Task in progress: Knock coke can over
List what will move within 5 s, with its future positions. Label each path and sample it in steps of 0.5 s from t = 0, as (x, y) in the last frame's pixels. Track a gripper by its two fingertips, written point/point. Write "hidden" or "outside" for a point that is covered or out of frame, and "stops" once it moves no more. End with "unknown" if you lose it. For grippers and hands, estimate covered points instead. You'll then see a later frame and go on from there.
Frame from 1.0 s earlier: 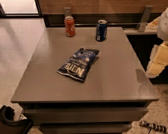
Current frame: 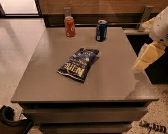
robot gripper: (134, 70)/(143, 25) (116, 64)/(132, 27) (98, 57)/(122, 29) (90, 41)/(122, 19) (89, 33)/(125, 16) (87, 32)/(123, 15) (81, 33)/(115, 16) (67, 35)/(96, 21) (60, 34)/(86, 24) (60, 32)/(85, 23) (58, 30)/(82, 21)

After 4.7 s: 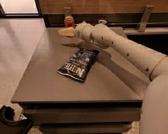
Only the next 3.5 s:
red coke can: (70, 27) (70, 27) (69, 27) (68, 27) (67, 27) (67, 24) (70, 19) (72, 16)
robot gripper: (59, 32)/(84, 23) (58, 29)/(81, 20) (58, 27)/(77, 19) (58, 25)/(73, 19) (59, 23)/(69, 20) (59, 19)/(70, 16) (61, 15)/(72, 11) (63, 11)/(74, 7)

